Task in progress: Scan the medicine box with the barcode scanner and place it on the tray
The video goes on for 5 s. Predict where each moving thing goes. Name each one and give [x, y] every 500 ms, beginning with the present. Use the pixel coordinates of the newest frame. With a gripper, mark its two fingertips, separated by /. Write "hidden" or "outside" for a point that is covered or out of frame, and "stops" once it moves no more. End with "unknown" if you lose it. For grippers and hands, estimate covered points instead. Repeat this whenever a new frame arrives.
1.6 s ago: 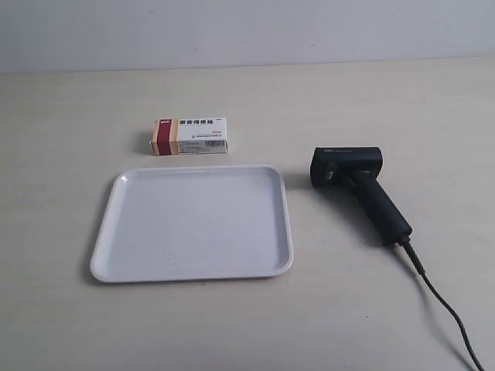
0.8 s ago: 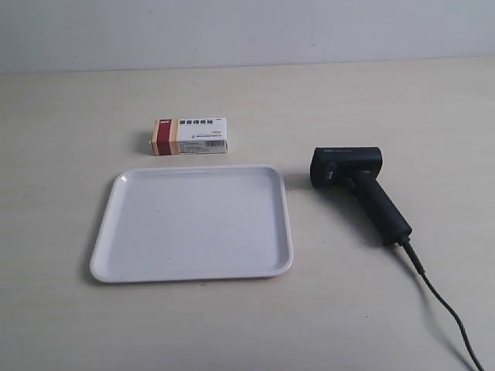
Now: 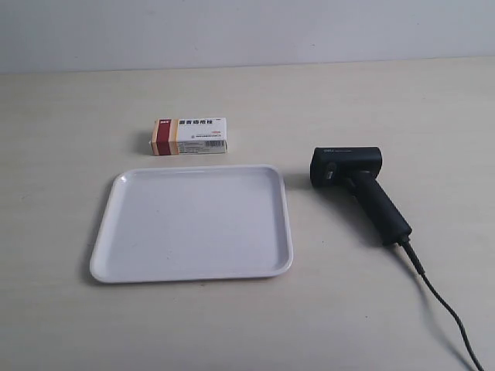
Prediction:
white and red medicine box: [189, 137] [189, 137] [189, 137] [189, 137] [189, 137] [195, 137] [190, 144] [177, 155] [170, 167] [169, 175] [169, 176]
black corded barcode scanner: [362, 191] [362, 191] [362, 191] [362, 191] [362, 191] [362, 191] [362, 191] [362, 191] [356, 181] stops
robot's left gripper: outside [5, 190]/[5, 190] [124, 124]/[125, 124] [150, 109]/[180, 138] [178, 106]/[201, 143] [196, 120]/[216, 151] [213, 91]/[217, 114] [200, 127]/[199, 163] [192, 149]/[191, 187] [191, 155]/[191, 192] [191, 156]/[191, 193]
robot's right gripper: outside outside outside outside outside outside outside [408, 148]/[434, 150] [347, 176]/[402, 169] [326, 170]/[379, 158] [327, 181]/[362, 168]

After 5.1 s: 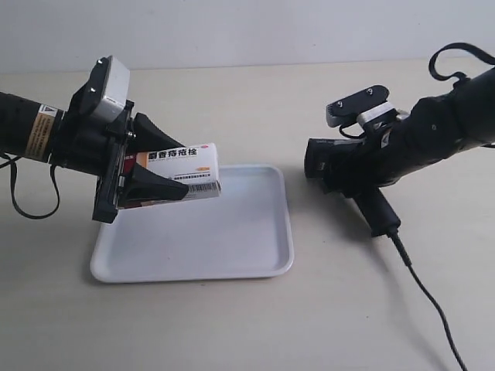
white and red medicine box: [169, 176] [173, 180] [176, 184] [176, 185] [178, 182] [174, 183] [170, 185] [174, 184] [173, 185] [169, 190] [175, 199]
black corded barcode scanner: [354, 182] [363, 180] [372, 179] [389, 164] [394, 160] [388, 165] [376, 163] [362, 159] [377, 134] [378, 171] [364, 189]
robot's left gripper: [190, 156]/[190, 193] [187, 165]/[188, 202] [197, 167]/[196, 204] [197, 165]/[197, 201] [197, 162]/[197, 199] [195, 161]/[195, 196] [191, 170]/[191, 202] [196, 164]/[193, 198] [196, 164]/[194, 198] [185, 172]/[189, 202] [191, 183]/[198, 213]
robot's right gripper: [330, 183]/[366, 169] [351, 176]/[389, 156] [347, 177]/[382, 152] [363, 167]/[400, 141] [371, 155]/[412, 130] [344, 175]/[379, 146] [362, 159]/[399, 128] [336, 171]/[370, 143] [353, 131]/[392, 100] [354, 173]/[391, 149] [340, 193]/[375, 173]

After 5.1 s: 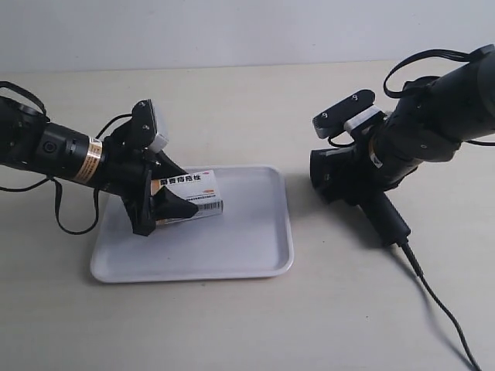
robot's left gripper: [191, 183]/[198, 213] [181, 168]/[200, 214] [167, 99]/[191, 136] [102, 127]/[103, 128] [4, 154]/[5, 155] outside outside outside stops
robot's right gripper: [340, 193]/[375, 174] [331, 192]/[384, 168] [395, 78]/[427, 70] [439, 55]/[440, 55] [429, 112]/[430, 112] [429, 112]/[430, 111] [429, 112]/[430, 111] [429, 111]/[430, 111] [435, 127]/[435, 127] outside outside

